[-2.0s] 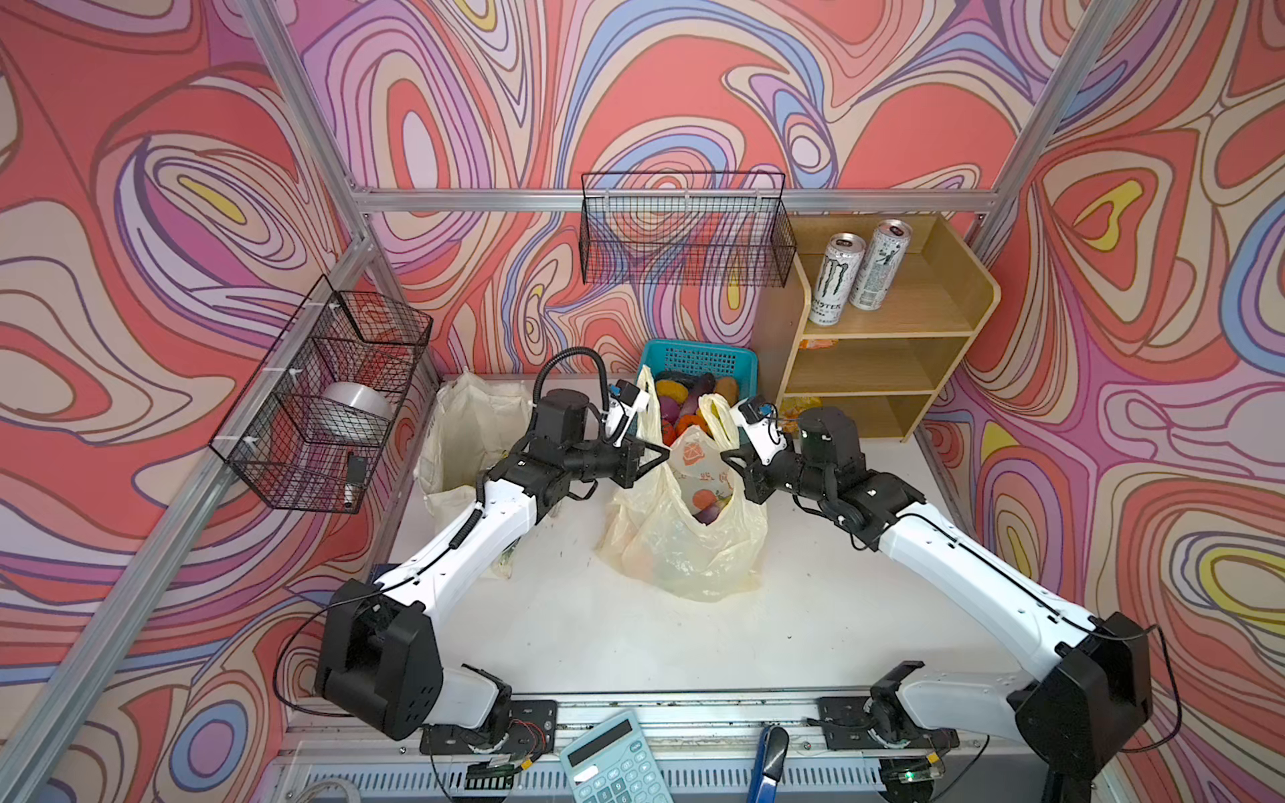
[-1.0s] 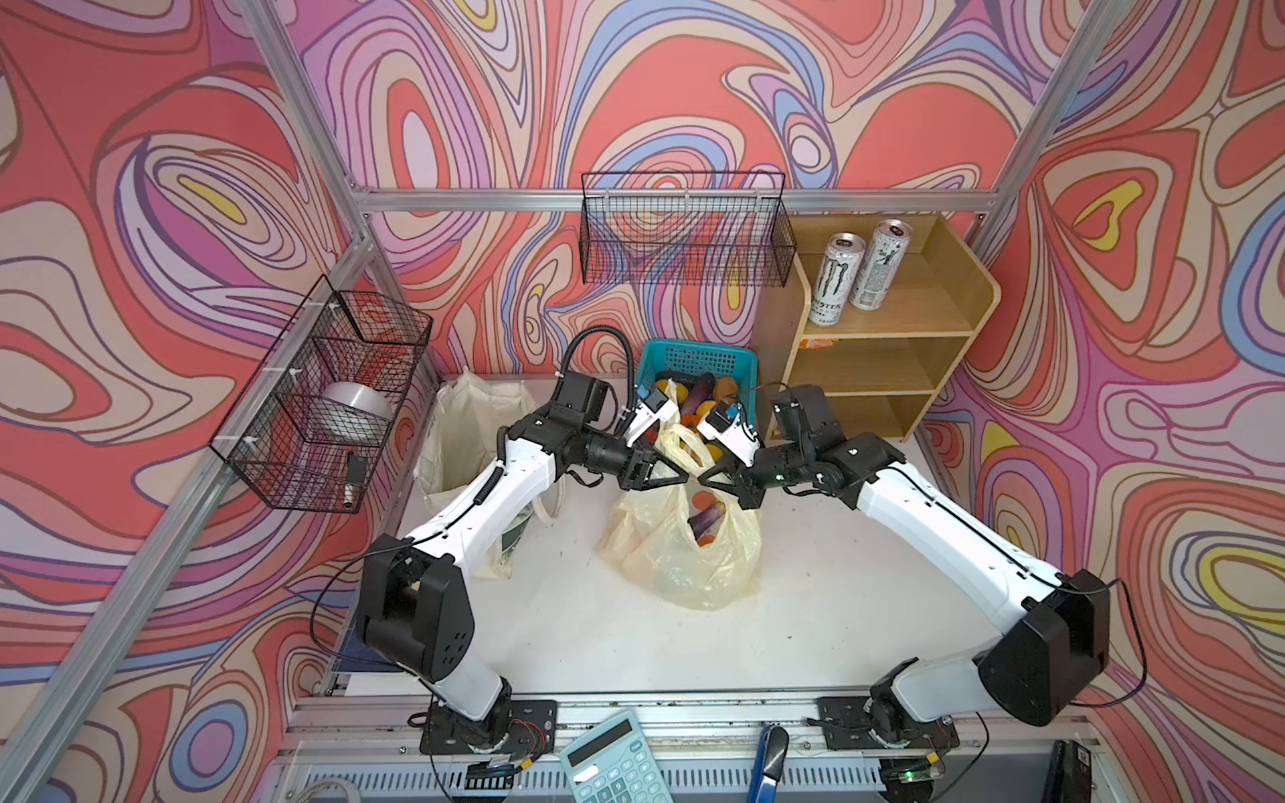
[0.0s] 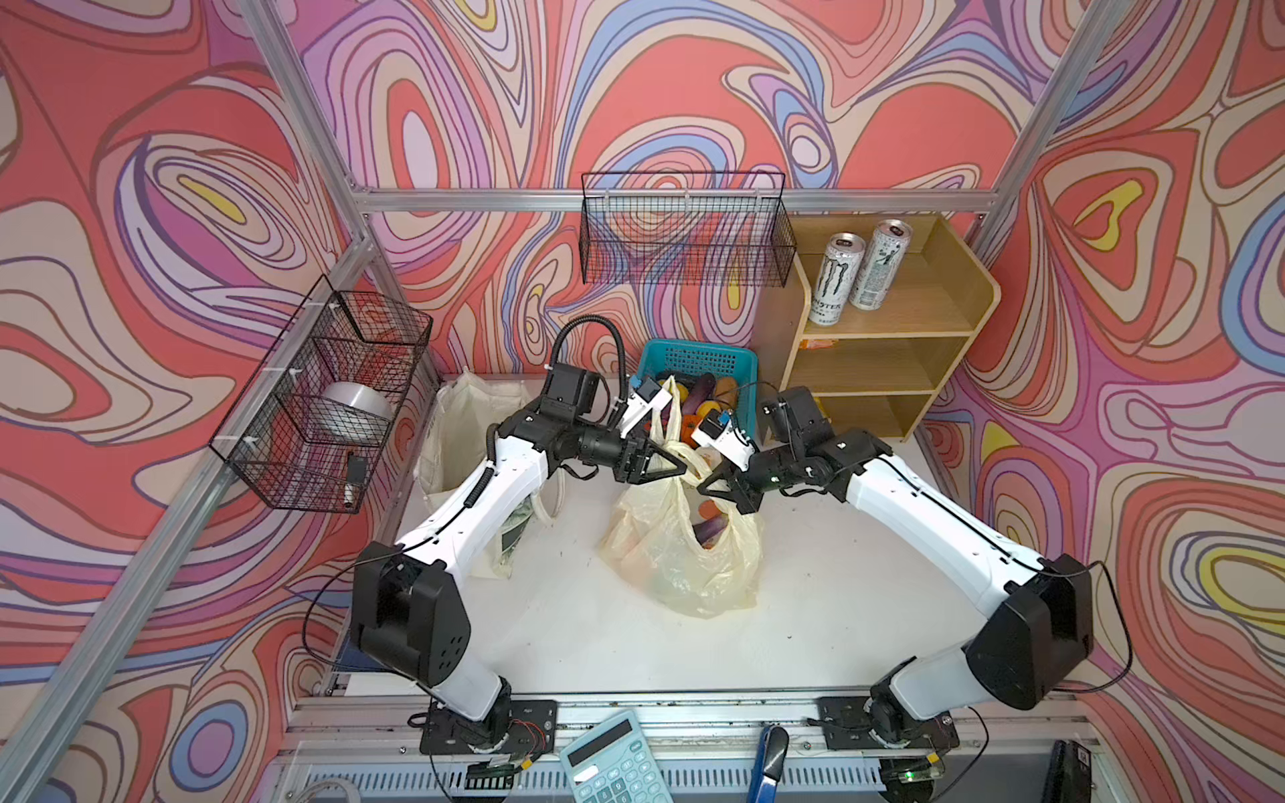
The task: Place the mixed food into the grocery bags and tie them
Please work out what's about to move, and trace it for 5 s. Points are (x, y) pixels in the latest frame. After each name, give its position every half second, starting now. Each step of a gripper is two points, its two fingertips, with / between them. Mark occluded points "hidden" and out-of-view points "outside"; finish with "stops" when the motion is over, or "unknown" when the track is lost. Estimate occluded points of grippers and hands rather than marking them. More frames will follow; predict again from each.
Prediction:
robot's right gripper: (699, 491)/(699, 490) (698, 492)/(698, 491) (702, 478)/(702, 477) (710, 464)/(711, 463) (728, 455)/(738, 448) (732, 444)/(749, 435) (693, 388)/(704, 386) (669, 380)/(676, 380) (668, 383)/(668, 383) (709, 405)/(709, 405) (704, 450)/(705, 450)

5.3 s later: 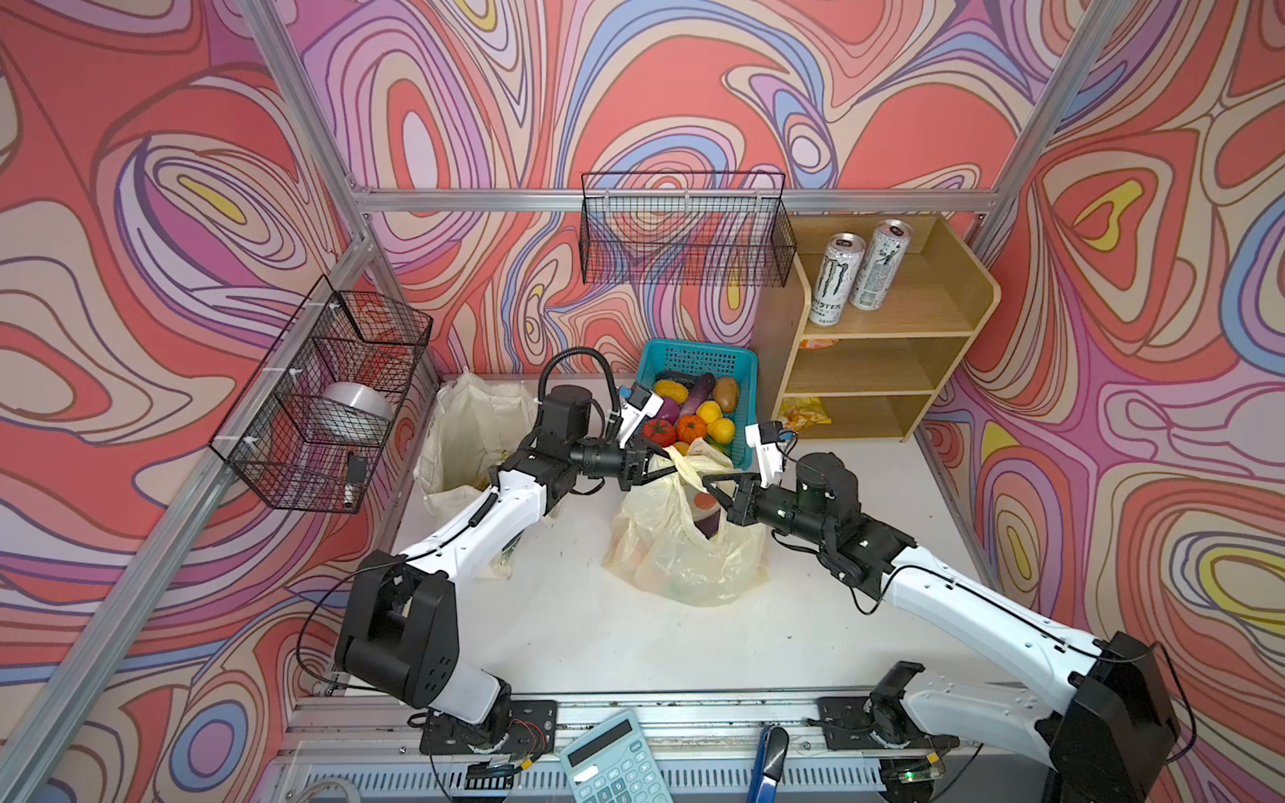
pale yellow plastic bag: (687, 532) (685, 534) (684, 536) (682, 538) (681, 537) (681, 536) (681, 538) (677, 538) (664, 535) (654, 536) (651, 539)
robot's right gripper: (704, 481)/(705, 481) (701, 471)/(703, 471) (700, 466)/(701, 466) (692, 481)/(693, 481) (692, 483)/(693, 483) (687, 490)/(688, 489) (686, 491)/(687, 491) (687, 494)/(689, 494) (700, 487)/(721, 493) (668, 468)/(680, 488) (656, 454)/(660, 478)

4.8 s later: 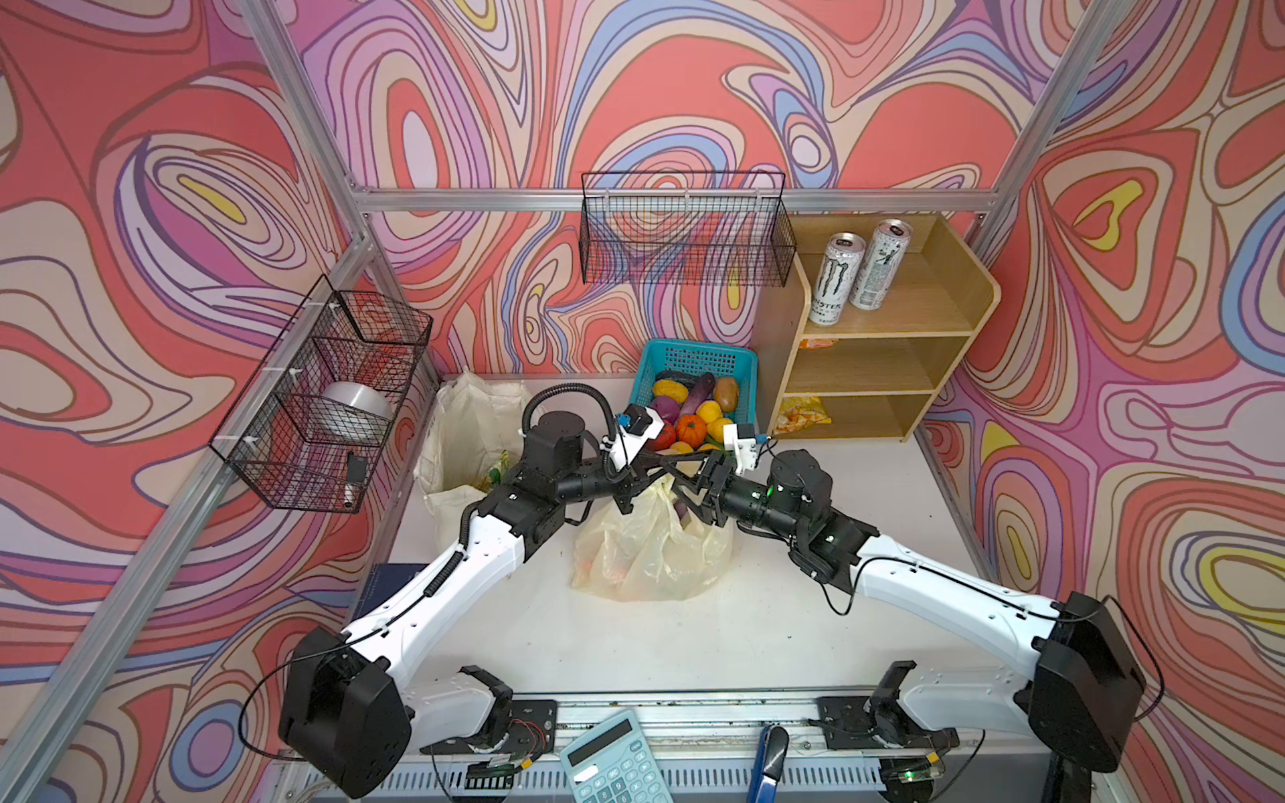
robot's left gripper: (674, 463)/(675, 465) (676, 472)/(677, 473) (675, 470)/(676, 472) (663, 464)/(674, 481) (658, 490)/(660, 492) (646, 478)/(657, 489) (651, 450)/(663, 454) (667, 458)/(678, 461) stops
robot's right gripper: (662, 460)/(669, 482) (654, 450)/(656, 471) (663, 448)/(663, 450) (662, 455)/(662, 456) (672, 460)/(672, 460) (673, 465)/(673, 465) (674, 468)/(673, 468) (674, 468)/(673, 468) (675, 468)/(675, 468) (690, 479)/(687, 477) (695, 508)/(698, 506)

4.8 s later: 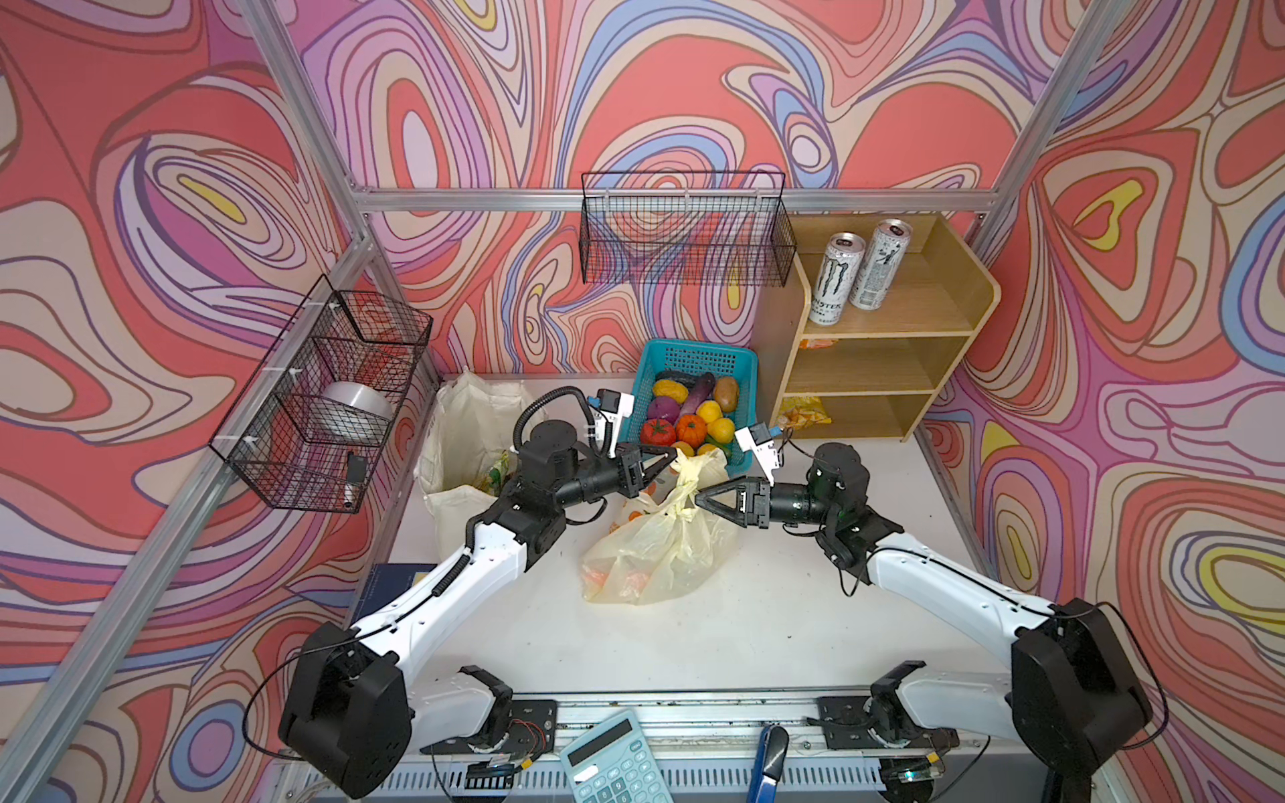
pale yellow plastic bag: (661, 538) (657, 538) (658, 538) (657, 538) (682, 532) (714, 524) (728, 522) (722, 523) (716, 524) (702, 530) (695, 535)
robot's left gripper: (675, 453)/(676, 453) (675, 455)/(676, 455) (675, 458)/(676, 458) (676, 456)/(676, 457) (618, 429)/(619, 429) (614, 458)/(614, 458) (613, 464)/(613, 463) (614, 467)/(614, 466) (621, 435)/(622, 435) (676, 448)/(677, 448) (681, 451)/(682, 451)
robot's right gripper: (696, 499)/(698, 495) (685, 512)/(688, 510) (678, 506)/(681, 504) (678, 500)/(678, 500) (734, 479)/(734, 479) (779, 487)/(780, 488) (800, 493)/(801, 494) (804, 502)/(804, 503) (799, 469)/(800, 470) (730, 473)/(731, 474) (728, 471)/(729, 471)

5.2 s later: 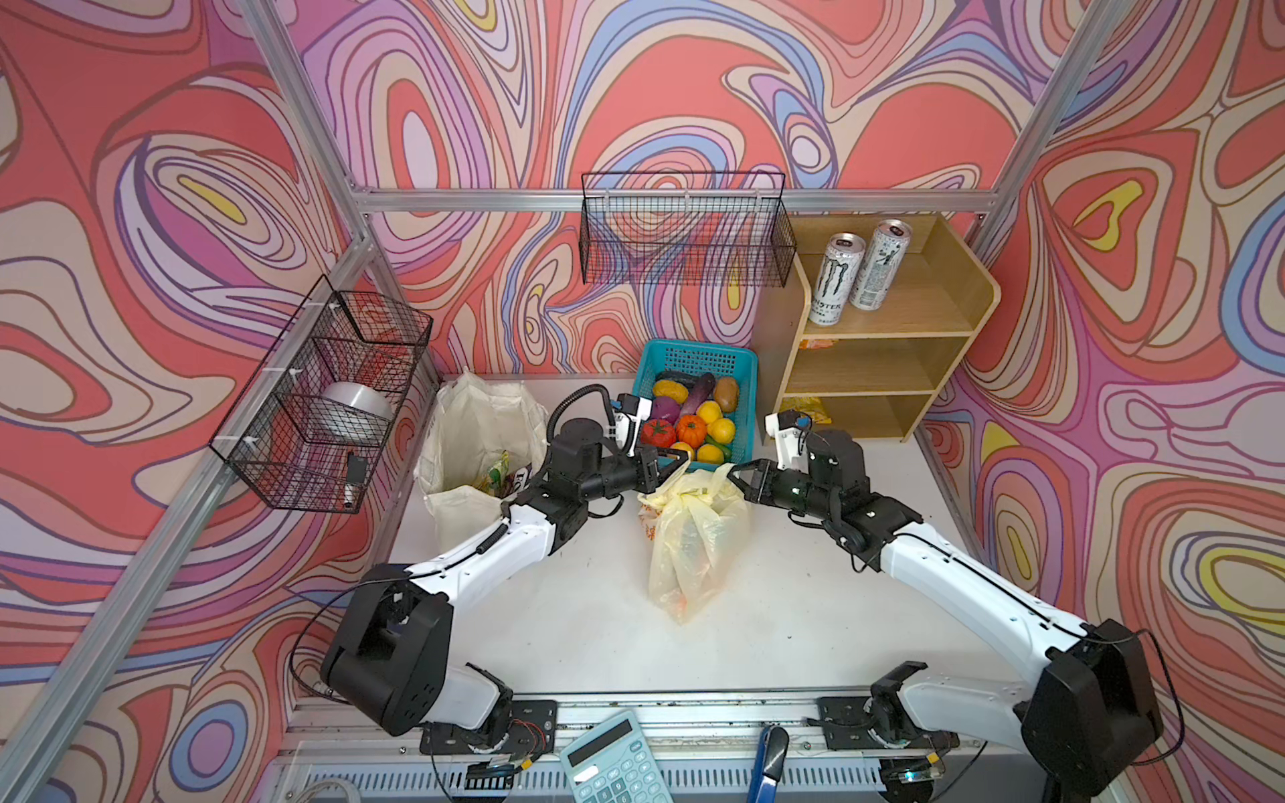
pale yellow plastic bag: (695, 536) (699, 535) (699, 529) (699, 524) (703, 522) (739, 548) (735, 556) (715, 552) (707, 545) stops
robot's left gripper: (687, 456)/(687, 456) (703, 453)/(703, 453) (729, 442)/(729, 442) (723, 449)/(724, 449) (733, 464)/(734, 464) (748, 468)/(748, 468) (746, 466)/(747, 466) (748, 467)/(749, 467) (749, 466)/(750, 466) (699, 424)/(714, 430) (687, 477)/(704, 498)
robot's right gripper: (726, 471)/(727, 471) (715, 472)/(716, 472) (701, 476)/(702, 476) (718, 469)/(719, 470) (729, 463)/(730, 463) (733, 469)/(734, 468) (734, 485)/(735, 485) (721, 488)/(730, 483) stops

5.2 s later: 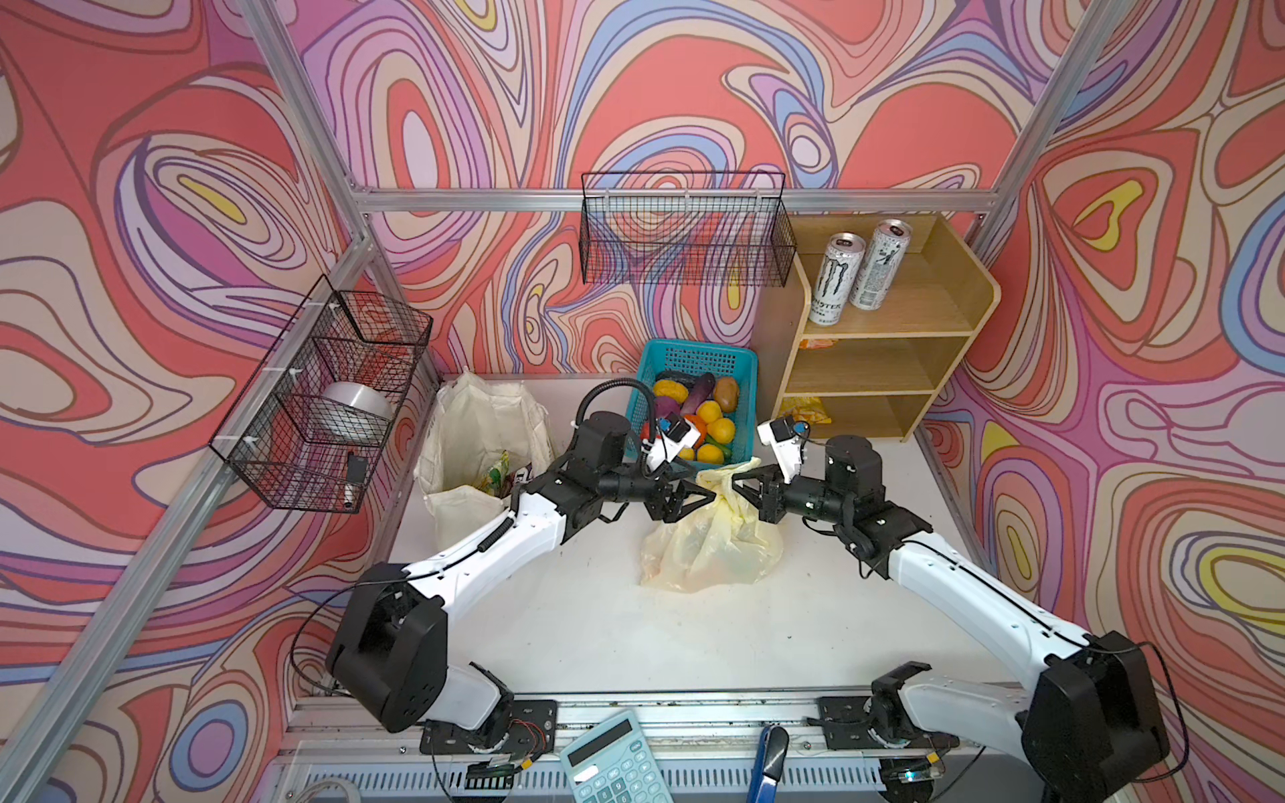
pale yellow plastic bag: (713, 536) (712, 542) (710, 539) (709, 504) (707, 469) (647, 432) (573, 395) (516, 369) (524, 385) (548, 410) (556, 432)
cream tote bag: (484, 466) (484, 466) (484, 466) (484, 466) (484, 466) (486, 471) (488, 477) (495, 485) (520, 504) (548, 514) (548, 514)
robot's left gripper: (697, 472)/(714, 497) (731, 486)/(748, 527) (740, 496)/(749, 514) (751, 506)/(752, 507) (726, 450)/(727, 451) (585, 320)/(586, 321) (494, 296)/(496, 296) (486, 298)/(488, 299) (496, 318)/(498, 318) (516, 347)/(517, 347) (528, 387)/(529, 387)
robot's right gripper: (727, 479)/(728, 479) (724, 480)/(725, 479) (724, 481)/(725, 480) (730, 482)/(744, 475) (779, 436)/(795, 428) (735, 415)/(752, 417) (571, 447)/(594, 446) (548, 448)/(550, 447) (574, 457)/(576, 456) (599, 465)/(600, 465) (603, 462)/(604, 462)

